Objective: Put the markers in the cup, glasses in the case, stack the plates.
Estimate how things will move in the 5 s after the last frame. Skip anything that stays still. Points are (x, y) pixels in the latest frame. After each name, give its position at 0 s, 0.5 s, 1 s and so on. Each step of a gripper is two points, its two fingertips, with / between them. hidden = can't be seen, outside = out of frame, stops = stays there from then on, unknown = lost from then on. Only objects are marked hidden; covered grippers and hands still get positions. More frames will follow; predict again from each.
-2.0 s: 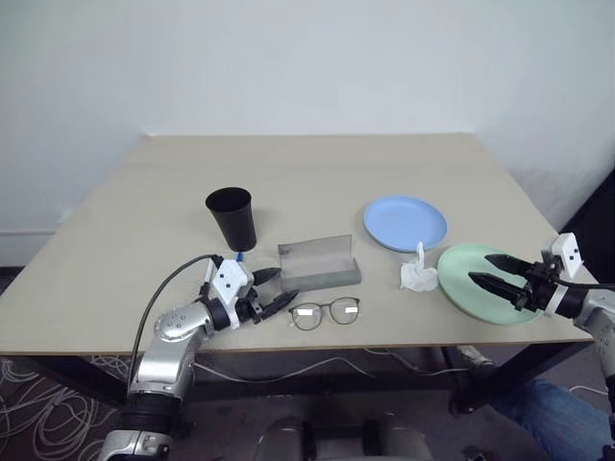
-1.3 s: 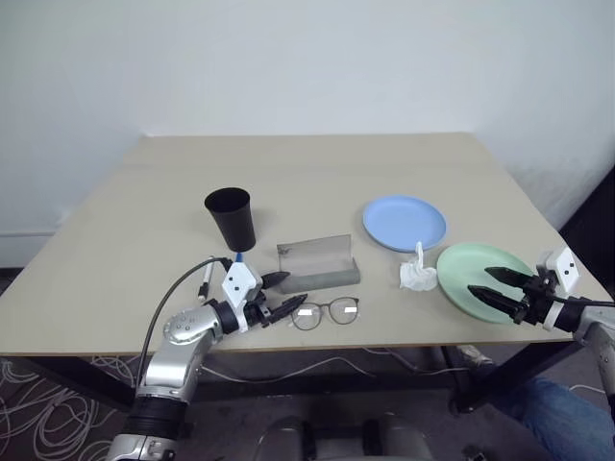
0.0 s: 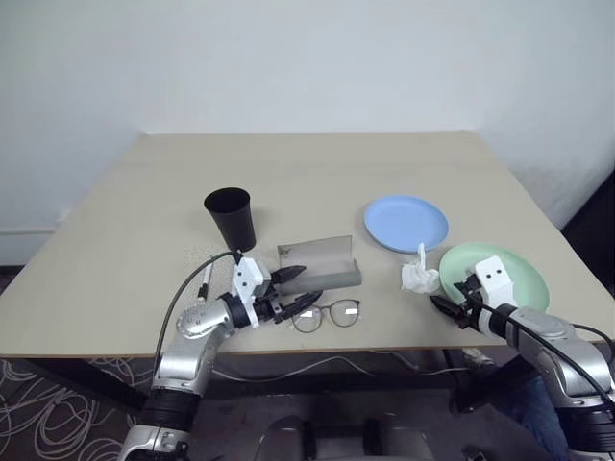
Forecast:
green plate: (492, 283) (490, 279) (501, 272) (521, 258) (439, 190) (405, 220) stops
crumpled white tissue: (419, 273) (419, 273) (424, 274) (424, 274) (424, 274) (421, 273) (418, 270) (413, 269) (409, 259) (407, 242) (406, 226)
left gripper: (307, 267)/(323, 291) (306, 260)/(321, 285) (307, 259)/(323, 283) (307, 258)/(324, 282) (313, 247)/(331, 271) (313, 252)/(332, 276) (317, 248)/(335, 272) (318, 247)/(336, 272) (317, 250)/(334, 276) (316, 256)/(330, 283) (315, 262)/(326, 290)
right gripper: (453, 284)/(429, 296) (446, 281)/(439, 286) (457, 273)/(452, 277) (473, 262)/(468, 267) (411, 211)/(406, 216) (392, 218)/(383, 234) (412, 250)/(405, 266) (418, 263)/(415, 272) (418, 255)/(413, 262) (418, 236)/(409, 249) (418, 218)/(406, 235)

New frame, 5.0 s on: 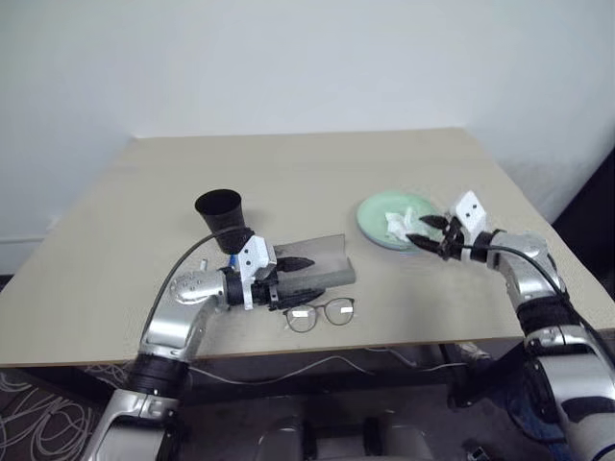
eyeglasses: (324, 313) (324, 313) (324, 313) (327, 313) (332, 293) (319, 247) (320, 265) (321, 266) (321, 267) (322, 268) hidden
left gripper: (315, 262)/(326, 290) (328, 277)/(324, 306) (326, 294)/(318, 322) (327, 303)/(325, 308) (332, 282)/(331, 289) (320, 239)/(318, 244) (321, 255)/(319, 261) (318, 251)/(316, 256) (314, 246)/(312, 251) (312, 249)/(311, 254) (308, 254)/(307, 258)
right gripper: (418, 218)/(406, 235) (402, 253)/(392, 273) (402, 260)/(390, 279) (405, 259)/(392, 279) (405, 258)/(392, 278) (405, 255)/(392, 275) (406, 261)/(393, 279) (403, 255)/(390, 275) (400, 250)/(388, 270) (398, 245)/(385, 265) (389, 247)/(377, 268)

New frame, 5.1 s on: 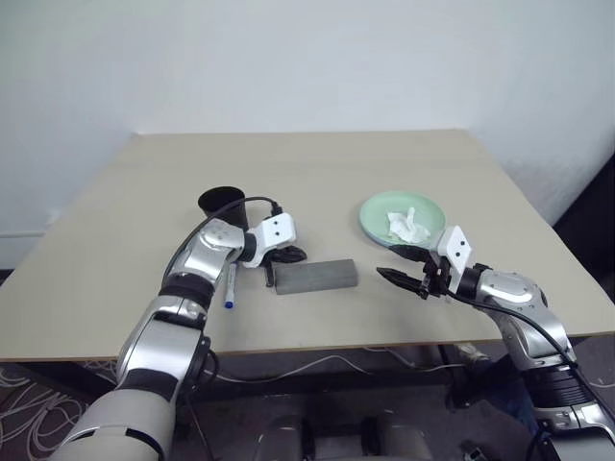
blue-capped marker: (234, 279) (234, 279) (234, 279) (233, 260) (231, 210) (229, 161) (224, 155) (225, 179) (227, 203) (228, 213) (228, 213)
left gripper: (307, 255)/(306, 258) (254, 252)/(263, 256) (225, 256)/(243, 260) (233, 238)/(242, 239) (232, 189)/(241, 189) (231, 140)/(239, 139) (222, 140)/(231, 142) (217, 180)/(231, 186) (212, 220)/(231, 230) (193, 251)/(216, 257) (192, 260)/(208, 262)
right gripper: (387, 248)/(376, 269) (379, 254)/(369, 275) (373, 260)/(364, 281) (376, 264)/(365, 284) (376, 260)/(365, 280) (377, 256)/(365, 277) stops

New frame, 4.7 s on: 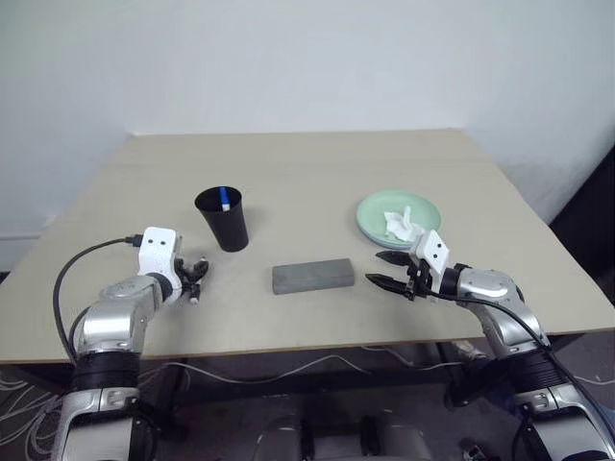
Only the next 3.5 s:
black-capped marker: (200, 279) (200, 279) (220, 260) (218, 158) (216, 161) hidden hidden hidden
left gripper: (182, 259)/(207, 262) (199, 260)/(209, 261) (238, 242)/(245, 246) (223, 133)/(234, 135) (214, 134)/(223, 136) (209, 137)/(232, 142) (245, 185)/(263, 196) (266, 229)/(280, 242)

